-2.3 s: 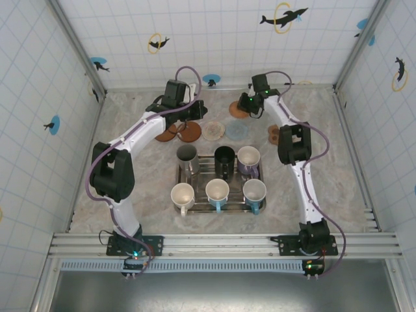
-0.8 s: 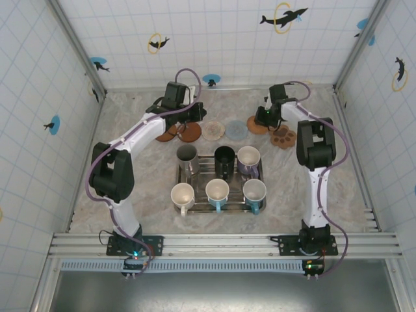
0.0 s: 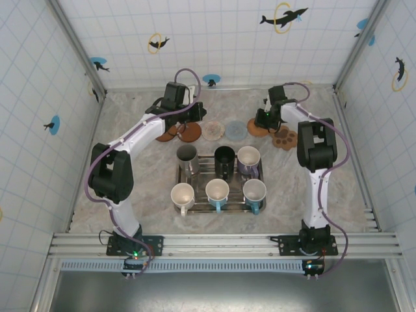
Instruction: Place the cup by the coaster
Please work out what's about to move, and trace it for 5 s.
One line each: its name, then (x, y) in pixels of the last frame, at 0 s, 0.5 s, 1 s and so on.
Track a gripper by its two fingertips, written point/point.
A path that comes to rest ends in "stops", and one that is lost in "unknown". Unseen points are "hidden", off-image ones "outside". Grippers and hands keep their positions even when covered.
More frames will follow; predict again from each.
robot's right gripper: (257, 126)/(257, 126) (258, 127)/(258, 127) (258, 129)/(258, 129) (258, 129)/(258, 129) (255, 123)/(259, 125) (279, 121)/(287, 125) (289, 144)/(299, 149) (284, 146)/(290, 150) (281, 150)/(287, 153) (283, 145)/(289, 149) (283, 140)/(288, 144)

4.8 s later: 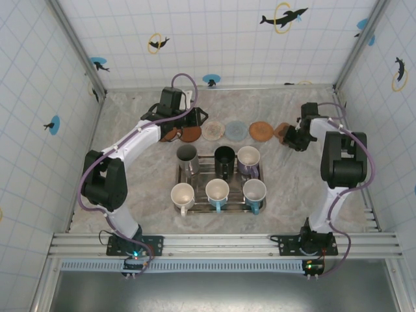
purple mug: (248, 161) (248, 161) (248, 161) (248, 161) (248, 161) (248, 161) (248, 161) (249, 160) (251, 159) (254, 151) (269, 129)
robot's left gripper: (200, 117)/(207, 116) (200, 117)/(207, 116) (200, 117)/(207, 116) (193, 109)/(202, 109) (180, 111)/(191, 111) (171, 116)/(184, 116) stops
robot's right gripper: (283, 142)/(288, 146) (283, 139)/(288, 143) (282, 137)/(287, 141) (279, 121)/(285, 124) (261, 145)/(273, 145) (259, 165)/(272, 164) (252, 169)/(265, 167) (251, 173)/(259, 172) (253, 171)/(256, 170) (256, 165)/(259, 164) (266, 146)/(269, 146)

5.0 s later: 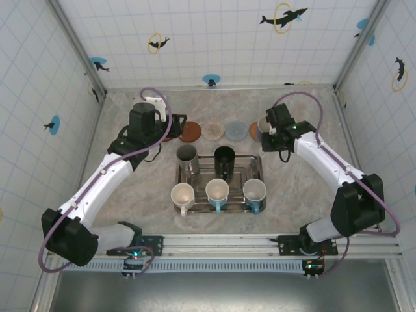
purple mug: (268, 130) (285, 121) (289, 121) (290, 123) (291, 123) (291, 123) (291, 123) (291, 123) (291, 123) (291, 123) hidden
robot's left gripper: (174, 117)/(185, 117) (175, 118)/(187, 118) (175, 118)/(187, 118) (176, 118)/(188, 118) (177, 117)/(188, 117) (177, 117)/(189, 117) (177, 117)/(189, 116) (177, 116)/(189, 116) (177, 116)/(188, 116) (174, 115)/(186, 115) (167, 130)/(180, 129)
robot's right gripper: (268, 144)/(271, 144) (285, 133)/(288, 133) (287, 132)/(290, 132) (288, 134)/(291, 134) (288, 134)/(291, 135) (288, 134)/(291, 134) (288, 134)/(291, 134) (288, 134)/(291, 134) (286, 129)/(295, 131) (293, 116)/(304, 119) (268, 113)/(279, 116)

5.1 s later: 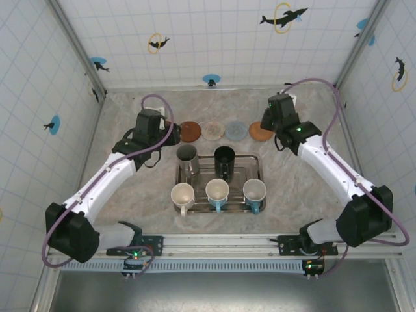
grey mug: (188, 160) (188, 160) (188, 160) (188, 160) (188, 160) (188, 160) (188, 160) (188, 160) (187, 153) (186, 141) (185, 129)
robot's left gripper: (167, 131)/(180, 129) (166, 154)/(179, 152) (176, 170)/(188, 169) (180, 173)/(189, 172) (182, 171)/(189, 170) (184, 168)/(189, 168) (186, 168)/(188, 168) (185, 168)/(188, 168) (185, 167)/(188, 167) (187, 159)/(189, 159) (188, 143)/(190, 143)
robot's right gripper: (268, 114)/(278, 117) (261, 120)/(270, 123) (262, 122)/(271, 125) (262, 123)/(271, 126) (262, 123)/(272, 126) (264, 123)/(273, 126) (264, 124)/(274, 128) (265, 124)/(274, 128) (264, 123)/(273, 127) (263, 124)/(272, 127) (260, 125)/(268, 128)

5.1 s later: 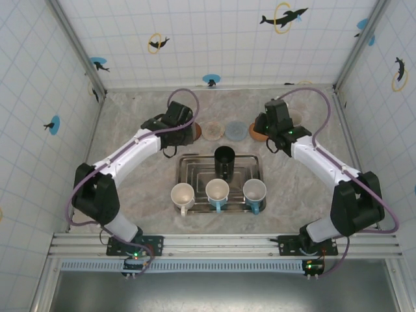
grey mug: (185, 127) (171, 123) (165, 122) stops
robot's left gripper: (184, 137)/(186, 137) (168, 132)/(170, 132) (162, 127)/(164, 127) (162, 129)/(165, 128) (162, 130)/(165, 129) (163, 131)/(165, 130) (162, 131)/(165, 130) (163, 130)/(165, 130) (162, 131)/(165, 130) (160, 130)/(166, 128) (157, 127)/(166, 125)
robot's right gripper: (257, 119)/(265, 122) (248, 113)/(256, 116) (247, 111)/(255, 114) (246, 114)/(254, 116) stops

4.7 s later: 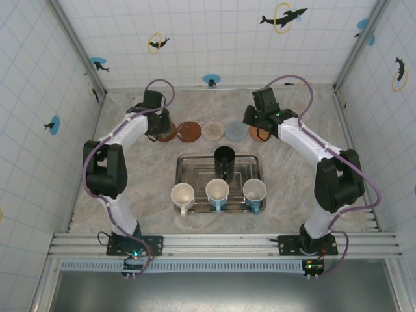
robot's left gripper: (159, 130)/(166, 128) (156, 124)/(165, 121) (154, 113)/(165, 110) (158, 111)/(170, 109) (165, 114)/(177, 113) (169, 114)/(181, 112) (170, 116)/(181, 115) stops
robot's right gripper: (245, 115)/(254, 118) (244, 115)/(253, 118) (246, 115)/(256, 118) (250, 113)/(262, 116) (235, 142)/(249, 142) (227, 164)/(242, 164) (219, 173)/(233, 172) (218, 173)/(232, 173) (222, 170)/(233, 170) (222, 170)/(230, 170) (224, 170)/(228, 170)

